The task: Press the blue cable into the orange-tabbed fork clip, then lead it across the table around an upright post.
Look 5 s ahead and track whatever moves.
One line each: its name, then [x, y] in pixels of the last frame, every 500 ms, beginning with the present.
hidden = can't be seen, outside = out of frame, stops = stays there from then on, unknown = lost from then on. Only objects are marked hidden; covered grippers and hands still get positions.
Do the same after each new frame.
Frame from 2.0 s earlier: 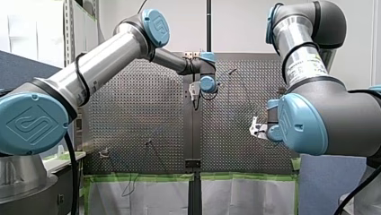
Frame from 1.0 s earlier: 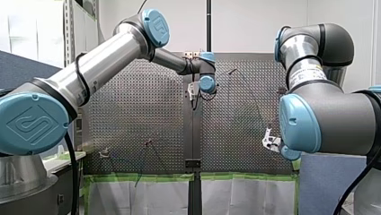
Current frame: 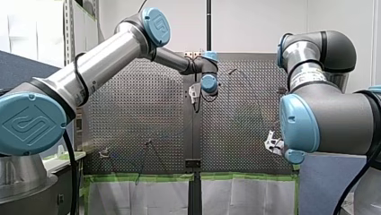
robot's left gripper: [214, 91] [212, 92] [211, 94] [208, 94] [207, 85] [209, 92] [216, 88] [225, 73] [225, 59] [228, 48] [233, 62]
robot's right gripper: [281, 143] [283, 157] [283, 158] [282, 158] [282, 158] [281, 158] [280, 158] [277, 157] stops

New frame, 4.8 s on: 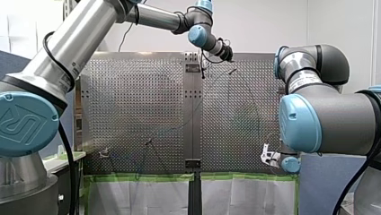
robot's left gripper: [231, 56] [232, 64] [231, 63] [224, 68] [217, 69] [212, 69] [214, 64] [214, 52] [212, 42] [207, 31] [200, 21]

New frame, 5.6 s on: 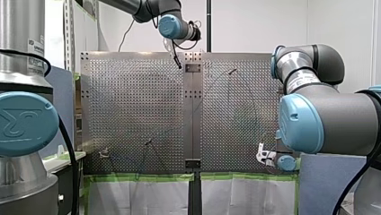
robot's left gripper: [197, 33] [194, 44] [189, 62] [184, 86] [177, 101] [170, 111] [164, 124] [171, 127] [171, 124] stops

